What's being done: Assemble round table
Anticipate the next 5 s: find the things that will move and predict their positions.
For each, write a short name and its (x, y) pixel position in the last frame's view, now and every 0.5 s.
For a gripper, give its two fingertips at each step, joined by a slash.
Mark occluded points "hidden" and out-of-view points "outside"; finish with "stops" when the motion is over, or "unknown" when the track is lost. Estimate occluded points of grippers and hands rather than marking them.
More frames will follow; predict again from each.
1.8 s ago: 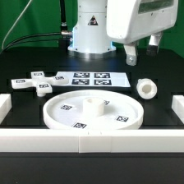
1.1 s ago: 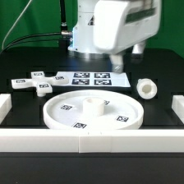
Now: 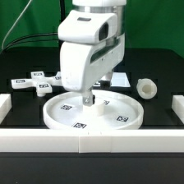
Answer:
white round tabletop: (93, 112) (93, 112) (93, 112) (101, 113) (110, 114) (125, 115) (130, 115) (131, 114) stops
gripper: (91, 103)/(104, 90) (87, 115)/(100, 101) (87, 116)/(98, 104) (89, 114)/(97, 105) (103, 117)/(110, 107) (122, 118)/(127, 108) (128, 118)/(133, 108) (127, 120)/(133, 106) (119, 108)/(131, 94) (124, 88)/(143, 80) (123, 86)/(150, 81)

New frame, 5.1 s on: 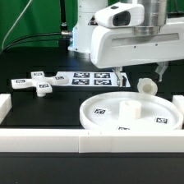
white cylindrical table leg: (147, 87) (147, 87) (147, 87) (147, 87) (147, 87) (147, 87) hidden hidden hidden hidden (158, 57)
gripper: (125, 86)/(153, 82) (136, 85)/(167, 84) (136, 85)/(167, 86) (131, 84)/(161, 85) (133, 84)/(163, 83) (134, 84)/(162, 84) (134, 92)/(162, 91) (139, 92)/(157, 92) (140, 77)/(158, 77) (142, 72)/(161, 71) (148, 62)/(168, 60)

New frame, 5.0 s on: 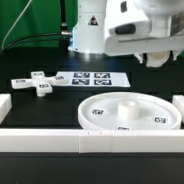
white round tabletop: (130, 114) (130, 114) (130, 114) (130, 114) (130, 114) (130, 114) (129, 114) (129, 112) (124, 112) stops
white cylindrical table leg: (158, 57) (159, 63) (156, 66) (146, 70) (139, 72) (135, 75) (131, 80) (130, 85) (125, 88) stops
gripper: (148, 62)/(168, 60) (150, 66)/(171, 64) (145, 63)/(168, 60) (136, 64)/(159, 62) (129, 64)/(151, 63) (126, 67)/(148, 66) (121, 72)/(143, 70) (121, 78)/(143, 77) (114, 81)/(140, 80) (112, 75)/(147, 73) (114, 64)/(149, 62)

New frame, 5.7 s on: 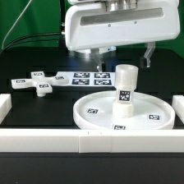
white round tabletop: (124, 112) (124, 112) (124, 112) (124, 112) (126, 113) (129, 114) (131, 114) stops
white cylindrical table leg: (126, 87) (126, 87) (126, 87) (126, 87) (128, 88) (129, 88) (131, 89) stops
gripper: (107, 71)/(141, 67) (112, 73)/(146, 67) (107, 76)/(141, 71) (111, 77)/(144, 73) (116, 76)/(137, 73) (118, 76)/(139, 74) (124, 74)/(143, 76) (127, 74)/(142, 76) (131, 74)/(136, 78) (135, 73)/(135, 79) (134, 73)/(145, 79)

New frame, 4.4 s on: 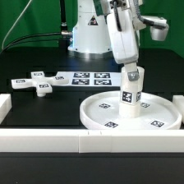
gripper: (135, 74)/(135, 79) (135, 72)/(144, 79) (129, 74)/(150, 77) (122, 75)/(154, 75) (121, 77)/(156, 73) (121, 79)/(153, 72) (126, 80)/(146, 72) (130, 82)/(138, 73) (136, 83)/(131, 75) (138, 85)/(124, 77) (136, 84)/(127, 78)

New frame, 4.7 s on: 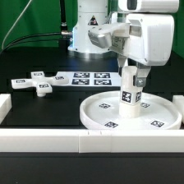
gripper: (139, 85)/(125, 77) (134, 84)/(126, 79) (132, 84)/(128, 79) (127, 84)/(135, 79) (125, 83)/(138, 79) (121, 82)/(142, 81) (121, 82)/(142, 82) (123, 80)/(142, 83) (130, 78)/(141, 84) (131, 78)/(141, 85) (127, 79)/(150, 86)

